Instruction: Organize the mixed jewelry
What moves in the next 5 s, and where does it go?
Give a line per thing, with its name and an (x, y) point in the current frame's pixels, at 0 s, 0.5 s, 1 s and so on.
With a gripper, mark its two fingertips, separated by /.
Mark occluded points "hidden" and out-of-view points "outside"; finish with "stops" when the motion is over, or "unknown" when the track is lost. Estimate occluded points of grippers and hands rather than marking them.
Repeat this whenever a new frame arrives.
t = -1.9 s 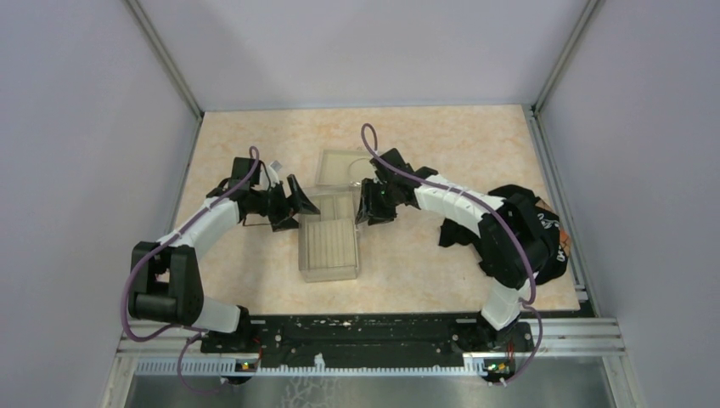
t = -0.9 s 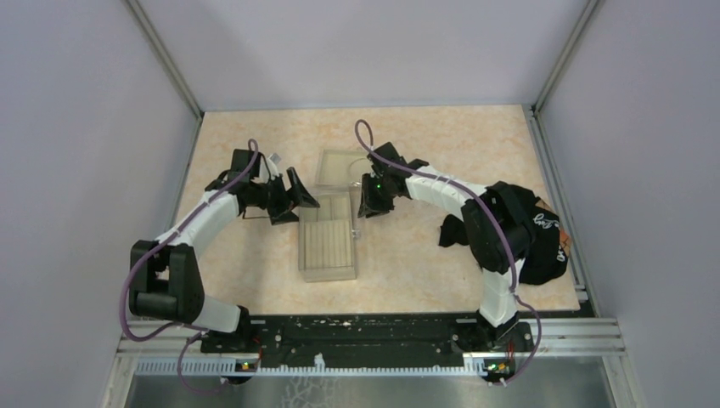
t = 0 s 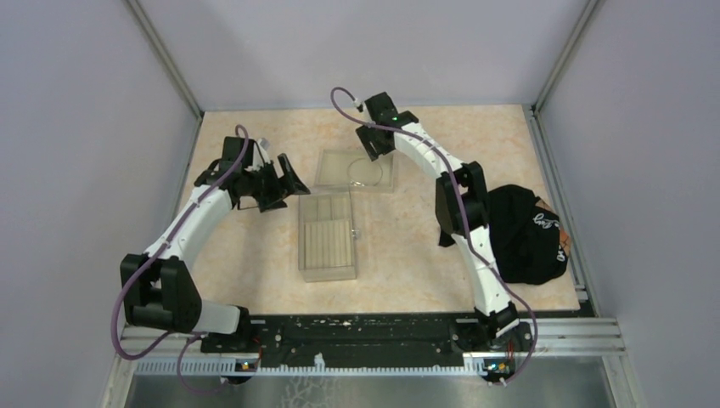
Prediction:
shallow beige tray: (356, 170) (357, 169) (367, 164) (384, 177) (402, 206) (400, 205) (395, 201) (382, 215) (378, 223) stops
thin silver bangle: (364, 172) (365, 171) (366, 163) (381, 171) (402, 201) (400, 199) (392, 194) (379, 207) (374, 216) stops
robot's left gripper: (288, 204)/(309, 192) (287, 208)/(309, 195) (288, 209)/(309, 196) (295, 210)/(315, 197) (298, 209)/(318, 196) (297, 209)/(317, 197) (296, 209)/(316, 197) (297, 212)/(317, 201) stops
robot's right gripper: (376, 155)/(394, 145) (380, 157)/(395, 146) (388, 155)/(389, 155) (418, 201)/(418, 201) (411, 222)/(439, 226) (423, 225)/(423, 225) (418, 216)/(418, 216) (407, 229)/(408, 229) (403, 241)/(404, 241) stops

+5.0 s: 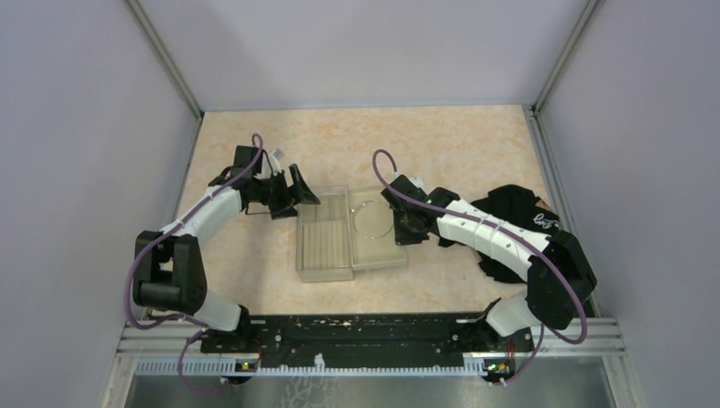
clear jewelry box: (325, 233) (325, 233) (325, 233) (325, 233) (325, 233) (327, 234) (329, 233) (332, 231) (334, 232) (336, 240) (340, 240)
shallow beige tray: (377, 228) (377, 228) (377, 227) (377, 225) (377, 225) (377, 227) (373, 224) (370, 221) (369, 222) (364, 228) (348, 234)
thin silver bangle: (372, 220) (372, 220) (372, 218) (374, 218) (375, 218) (373, 218) (370, 216) (368, 213) (367, 214) (360, 220) (344, 225)
robot's right gripper: (402, 241)/(403, 241) (402, 240)/(402, 240) (403, 239)/(403, 239) (402, 238)/(403, 238) (403, 239)/(404, 239) (401, 241)/(402, 241) (396, 242)/(397, 242) (392, 238)/(392, 238) (395, 235)/(395, 235) (393, 238)/(394, 238) (375, 243)/(376, 243)

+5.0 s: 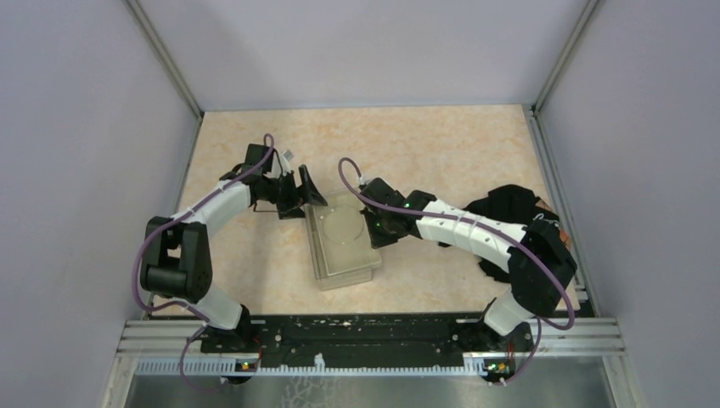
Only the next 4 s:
shallow beige tray: (347, 234) (338, 242) (335, 243) (330, 243) (331, 238) (334, 227) stops
robot's left gripper: (308, 215)/(327, 203) (309, 215)/(329, 204) (302, 209)/(323, 201) (308, 217)/(328, 208) (321, 201)/(338, 191) (317, 160)/(337, 154) (311, 204)/(332, 197) (308, 192)/(331, 185) (264, 113)/(295, 106)
robot's right gripper: (373, 244)/(375, 243) (373, 220)/(382, 219) (376, 228)/(377, 228) (358, 230)/(359, 229) (368, 220)/(376, 220) (399, 210)/(404, 211) (377, 222)/(377, 222) (378, 209)/(380, 210) (424, 122)/(461, 129)

